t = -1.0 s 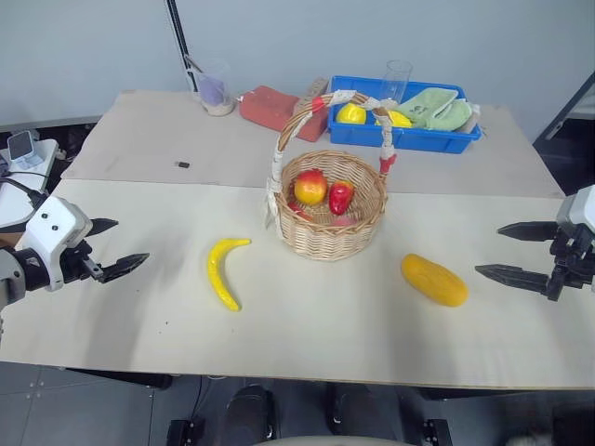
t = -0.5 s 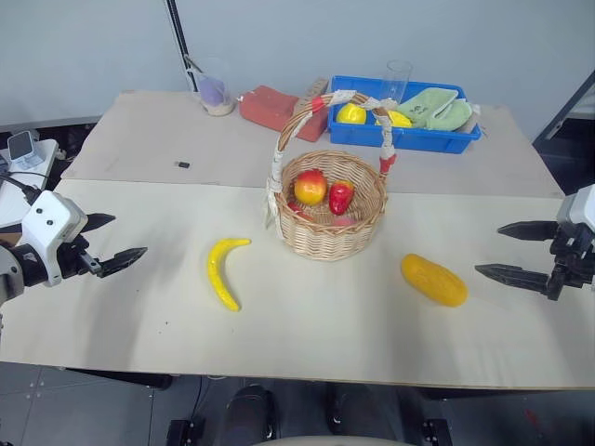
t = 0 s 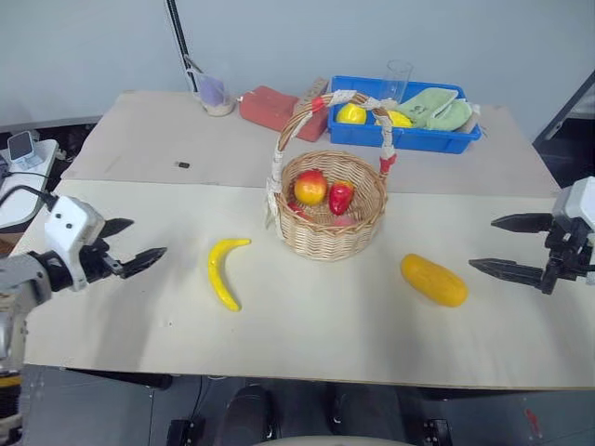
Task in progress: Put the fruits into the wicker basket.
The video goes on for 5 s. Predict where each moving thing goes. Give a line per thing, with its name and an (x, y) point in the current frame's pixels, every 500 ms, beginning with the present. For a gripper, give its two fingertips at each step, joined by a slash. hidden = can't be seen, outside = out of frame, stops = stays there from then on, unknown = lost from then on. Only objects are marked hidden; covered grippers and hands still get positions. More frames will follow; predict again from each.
yellow banana: (221, 270) (221, 270) (233, 259) (247, 244) (297, 208) (338, 181) (330, 207) stops
orange papaya: (434, 280) (434, 280) (434, 280) (434, 280) (434, 280) (434, 280) (434, 280) (434, 280) (434, 282) (432, 282) (359, 208)
left gripper: (134, 221)/(167, 248) (202, 260)/(236, 269) (214, 256)/(239, 262) (232, 242)/(245, 249) (278, 196)/(293, 211) (322, 163)/(338, 183) (314, 177)/(332, 226) (302, 234)/(292, 296) (302, 243)/(289, 309) (283, 229)/(278, 292) (237, 215)/(245, 270)
right gripper: (490, 223)/(469, 261) (385, 210)/(386, 265) (374, 210)/(380, 269) (381, 207)/(386, 264) (405, 201)/(403, 255) (425, 192)/(415, 245) (446, 224)/(430, 269) (446, 257)/(424, 289) (437, 268)/(422, 288) (435, 268)/(422, 289) (365, 189)/(351, 223)

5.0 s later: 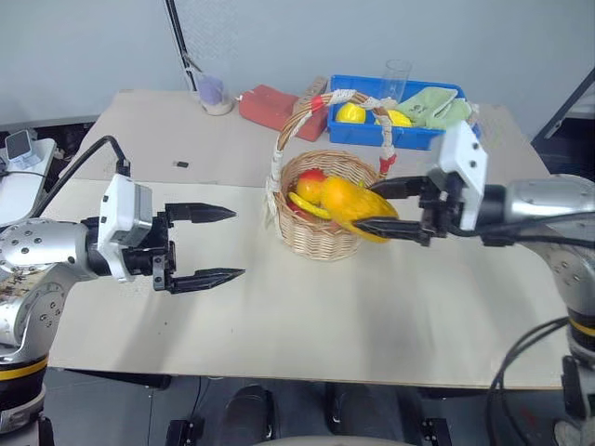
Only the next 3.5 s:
yellow banana: (330, 207) (330, 207) (328, 205) (326, 201) (324, 198) (406, 190) (415, 200) (409, 198)
orange papaya: (359, 208) (330, 204) (324, 201) (320, 197) (315, 192) (393, 184) (404, 194) (399, 193)
wicker basket: (331, 193) (331, 193) (328, 190) (324, 186) (322, 182) (404, 173) (413, 183) (408, 182)
left gripper: (237, 215)/(245, 270) (240, 200)/(254, 256) (245, 195)/(260, 251) (248, 194)/(263, 250) (252, 191)/(267, 248) (266, 181)/(281, 236) (262, 187)/(279, 238) (181, 230)/(203, 269)
right gripper: (365, 189)/(351, 223) (351, 160)/(329, 195) (360, 156)/(341, 185) (364, 157)/(353, 172) (367, 157)/(363, 161) (456, 156)/(452, 159) (452, 169)/(446, 172) (473, 215)/(447, 250)

